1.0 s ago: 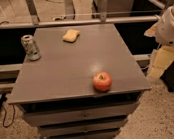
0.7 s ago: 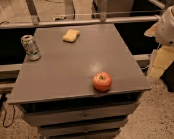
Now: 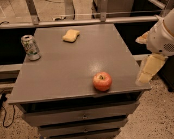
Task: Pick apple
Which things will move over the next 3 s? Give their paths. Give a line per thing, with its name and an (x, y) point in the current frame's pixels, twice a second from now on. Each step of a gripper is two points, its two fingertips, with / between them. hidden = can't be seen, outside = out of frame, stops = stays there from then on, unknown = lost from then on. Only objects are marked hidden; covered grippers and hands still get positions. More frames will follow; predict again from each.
red apple: (102, 81) (102, 81) (102, 81) (102, 81) (102, 79) (102, 73) (103, 60)
robot gripper: (138, 84)/(136, 40) (122, 89)/(123, 50) (110, 94)/(112, 57) (104, 94)/(108, 63) (100, 90)/(103, 67) (98, 81)/(100, 65) (98, 68)/(100, 52)

